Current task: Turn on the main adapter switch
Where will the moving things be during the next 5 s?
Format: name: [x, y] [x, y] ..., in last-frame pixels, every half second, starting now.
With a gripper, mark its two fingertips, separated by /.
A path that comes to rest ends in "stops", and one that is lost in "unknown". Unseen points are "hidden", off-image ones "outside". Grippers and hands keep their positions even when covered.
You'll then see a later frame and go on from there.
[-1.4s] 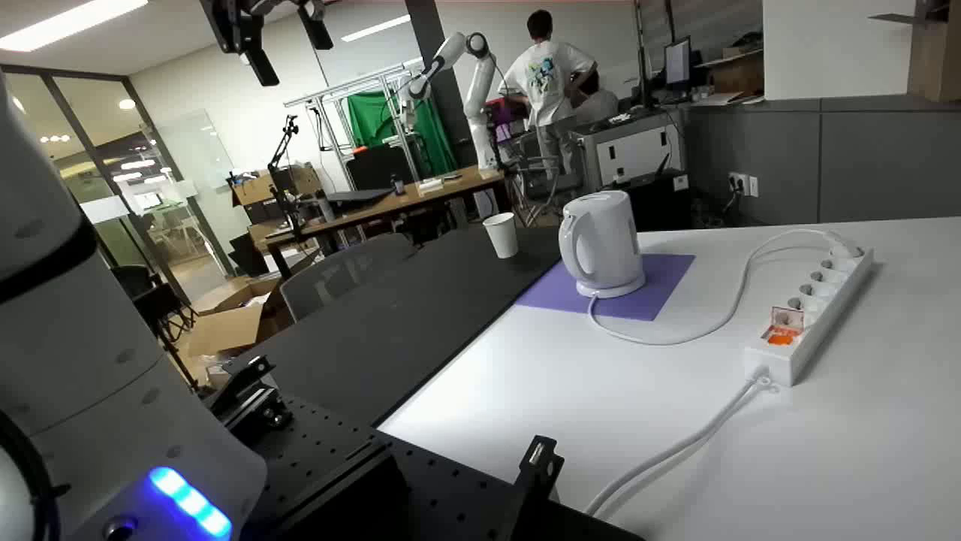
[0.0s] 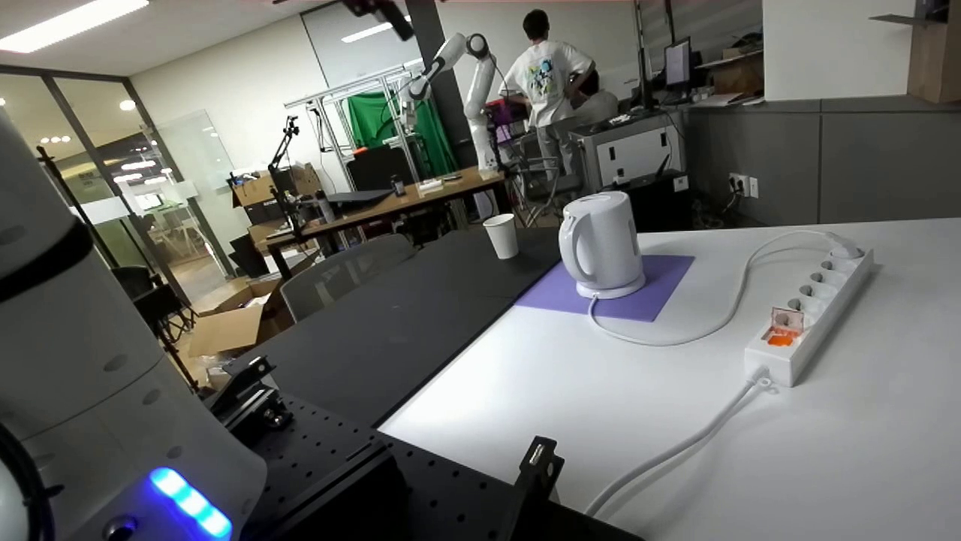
gripper: outside/[413, 32] [592, 36]/[582, 44] [665, 86]/[665, 87] [667, 81]/[666, 82] [687, 108]/[686, 108] [735, 229]/[734, 229] [827, 296]/[826, 296] [816, 335]/[815, 335] [792, 336]/[791, 336] [781, 335]/[781, 335] [783, 338]/[783, 338]

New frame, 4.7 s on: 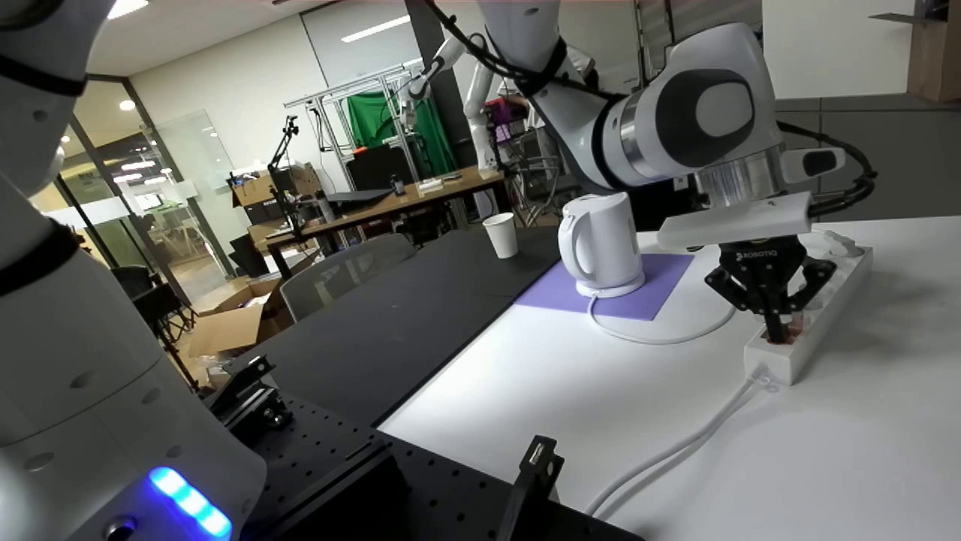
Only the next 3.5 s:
white power strip with orange switch: [811, 313] [828, 324] [840, 330] [844, 330] stops
gripper: [780, 337]/[780, 337] [798, 343]/[797, 343] [845, 370]/[844, 370] [870, 396]/[870, 396] [865, 383]/[864, 382] [806, 268]/[805, 268] [803, 163]/[781, 168] [809, 128]/[742, 151]

